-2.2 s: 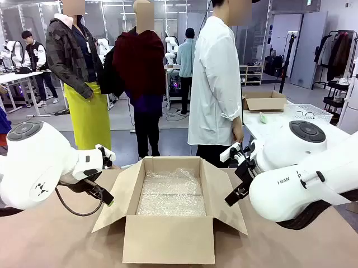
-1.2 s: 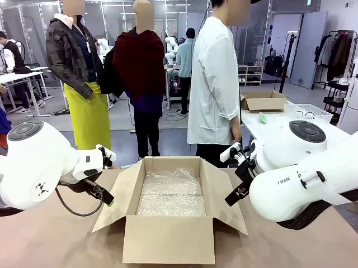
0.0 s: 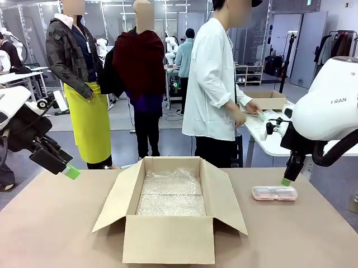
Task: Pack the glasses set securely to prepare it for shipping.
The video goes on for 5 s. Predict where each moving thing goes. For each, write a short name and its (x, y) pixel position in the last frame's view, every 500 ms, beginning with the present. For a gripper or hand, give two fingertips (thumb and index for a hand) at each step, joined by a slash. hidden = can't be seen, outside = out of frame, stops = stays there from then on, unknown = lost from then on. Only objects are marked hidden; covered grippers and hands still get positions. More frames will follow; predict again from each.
pink glasses case: (274, 193) (274, 193) (274, 193) (274, 193) (274, 193) (274, 193) (276, 184) (278, 167) (234, 160) (198, 166) (180, 178)
green glasses case: (267, 116) hidden hidden (264, 88) (262, 85) (260, 82) (260, 85) hidden hidden hidden hidden
hand on the left: (245, 119)/(240, 125) outside outside (263, 82)/(265, 84) (261, 78)/(263, 81) (262, 75)/(265, 79) (257, 85)/(264, 88) (261, 87)/(267, 93) (261, 95)/(266, 99) outside outside
hand on the right: (257, 113)/(262, 113) outside outside outside outside (252, 84)/(257, 87) (252, 83)/(259, 85) (255, 83)/(260, 83) outside outside outside
robot's right gripper: (290, 167)/(284, 184) (286, 169)/(290, 187) (280, 172)/(287, 187) (270, 178)/(276, 193) (268, 187)/(274, 202) (269, 193)/(273, 203) (270, 187)/(274, 196) (274, 167)/(278, 175) (236, 158)/(237, 165) (188, 163)/(184, 170) (178, 178)/(175, 186)

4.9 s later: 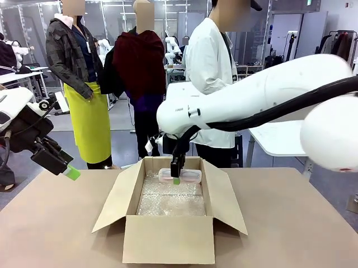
pink glasses case: (180, 176) (179, 183) (180, 185) stops
hand on the left: outside (255, 89)/(258, 93) (250, 92)/(254, 97) (238, 98)/(242, 104) (222, 105)/(225, 111) (216, 110)/(218, 117) (226, 113)/(224, 121) (230, 111)/(228, 120) (233, 109)/(232, 119) (237, 108)/(236, 119) (234, 108)/(233, 119)
robot's right gripper: (179, 176)/(176, 184) (177, 184)/(175, 192) (177, 180)/(176, 191) (175, 177)/(174, 189) (176, 177)/(175, 189) (176, 177)/(175, 189) (182, 157)/(180, 170) (211, 150)/(206, 162) (244, 154)/(234, 165) (277, 158)/(261, 165) (278, 159)/(262, 166)

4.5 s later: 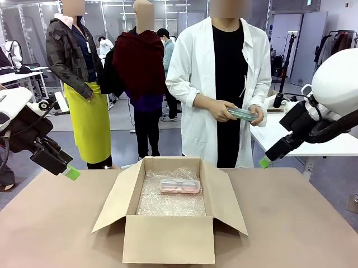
green glasses case: (242, 114) (239, 115) (236, 115) (233, 115) stops
hand on the left: (237, 108)/(236, 119) (234, 108)/(233, 119) (231, 108)/(230, 120) (228, 109)/(228, 120) stops
hand on the right: (252, 112)/(251, 123) (249, 112)/(249, 123) (246, 112)/(246, 123) (243, 112)/(243, 123) stops

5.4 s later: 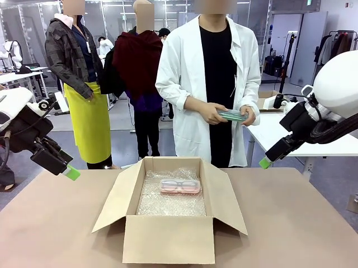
green glasses case: (232, 115) (234, 115) (239, 115) (248, 117) (255, 129) (262, 158) (269, 187) (270, 194) stops
hand on the left: (227, 109)/(228, 121) (229, 110)/(229, 121) (234, 110)/(234, 121) (244, 110)/(243, 122) (236, 118)/(234, 129) (204, 136)/(201, 145) (172, 153)/(168, 160) (174, 158)/(170, 165) (185, 159)/(181, 166) (196, 160)/(191, 167) (206, 157)/(203, 163)
hand on the right: (243, 113)/(242, 124) (244, 113)/(244, 124) (249, 113)/(249, 124) (259, 114)/(258, 125) (262, 125)/(263, 134) (259, 150)/(265, 153) (257, 175)/(267, 172) (251, 165)/(260, 163) (244, 146)/(251, 146) (238, 127)/(242, 130) (246, 130)/(261, 127)
robot's right gripper: (278, 158)/(262, 166) (278, 158)/(262, 166) (278, 158)/(262, 166) (278, 158)/(262, 166) (278, 158)/(262, 166) (278, 158)/(262, 166) (278, 158)/(262, 166) (278, 158)/(262, 166) (278, 158)/(262, 166) (292, 155)/(270, 158) (290, 167)/(266, 167)

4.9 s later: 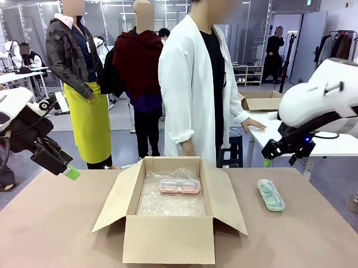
green glasses case: (271, 195) (271, 195) (271, 195) (271, 195) (271, 195) (271, 195) (271, 195) (248, 183) (224, 171) (200, 175) (184, 184)
hand on the left: (199, 160)/(195, 167) (237, 142)/(234, 150) (270, 111)/(272, 117) (278, 117)/(279, 123) outside outside (279, 125)/(280, 131) outside outside outside outside
hand on the right: (247, 133)/(265, 130) (242, 119)/(247, 118) outside outside outside outside outside outside outside outside outside
robot's right gripper: (291, 165)/(266, 165) (288, 178)/(265, 177) (286, 192)/(263, 191) (283, 194)/(260, 193) (280, 197)/(257, 196) (278, 198)/(258, 197) (275, 197)/(261, 197) (274, 177)/(258, 178) (236, 161)/(225, 167) (191, 177)/(186, 186) (182, 184)/(178, 193)

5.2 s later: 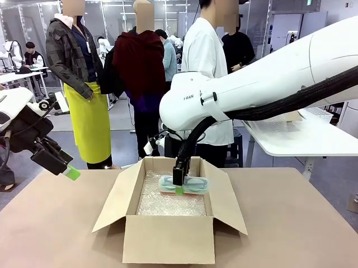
green glasses case: (183, 185) (183, 185) (181, 190) (178, 196) (175, 201) stops
robot's right gripper: (183, 185)/(179, 193) (183, 185)/(179, 193) (176, 192)/(173, 202) (172, 198)/(169, 207) (172, 202)/(169, 211) (172, 198)/(169, 210) (172, 193)/(168, 206) (172, 193)/(168, 206) (172, 193)/(168, 206) (171, 192)/(168, 205) (181, 161)/(173, 173)

